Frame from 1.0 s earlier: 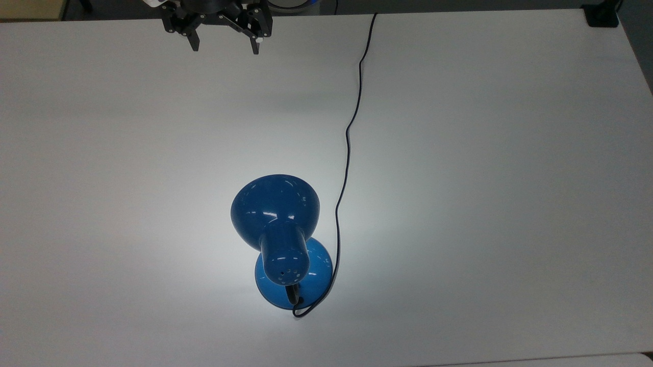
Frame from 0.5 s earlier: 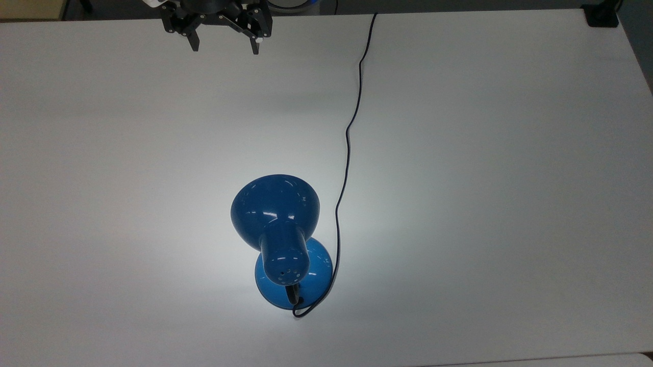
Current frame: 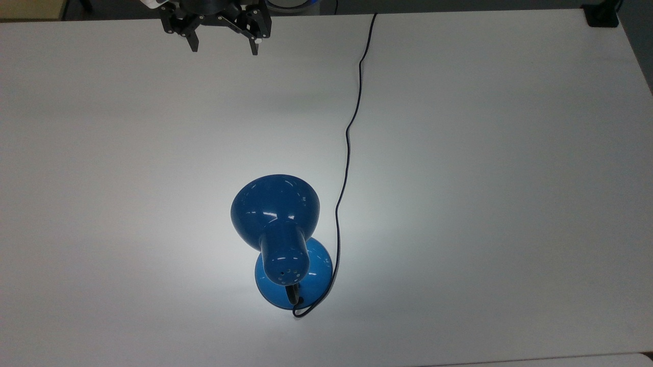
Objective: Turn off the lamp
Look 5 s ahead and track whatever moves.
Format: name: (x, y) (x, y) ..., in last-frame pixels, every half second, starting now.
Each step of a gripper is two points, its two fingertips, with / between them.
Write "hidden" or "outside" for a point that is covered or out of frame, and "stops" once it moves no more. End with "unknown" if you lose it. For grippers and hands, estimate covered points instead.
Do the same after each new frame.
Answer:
black robot gripper: (195, 51)/(255, 54) (197, 55)/(251, 57) (212, 69)/(243, 68) (233, 105)/(239, 105) (260, 173)/(267, 173) (271, 206)/(277, 206) (280, 229)/(287, 229) (283, 241)/(289, 241) (288, 247)/(294, 247) stops

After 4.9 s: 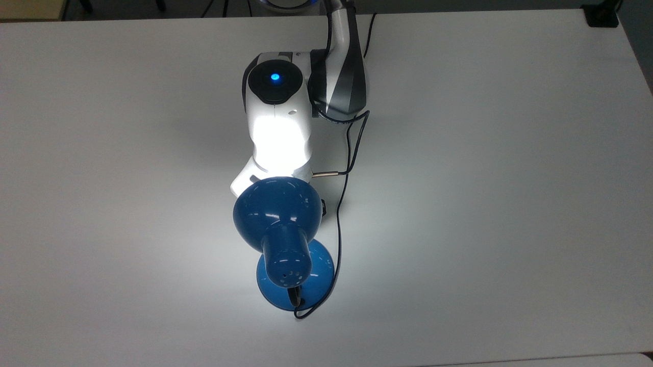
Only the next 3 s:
black robot gripper: (291, 248)/(297, 248) (291, 249)/(297, 249) (291, 250)/(297, 250) (291, 251)/(297, 251) (291, 251)/(297, 251) (285, 203)/(293, 203) (243, 106)/(288, 112)

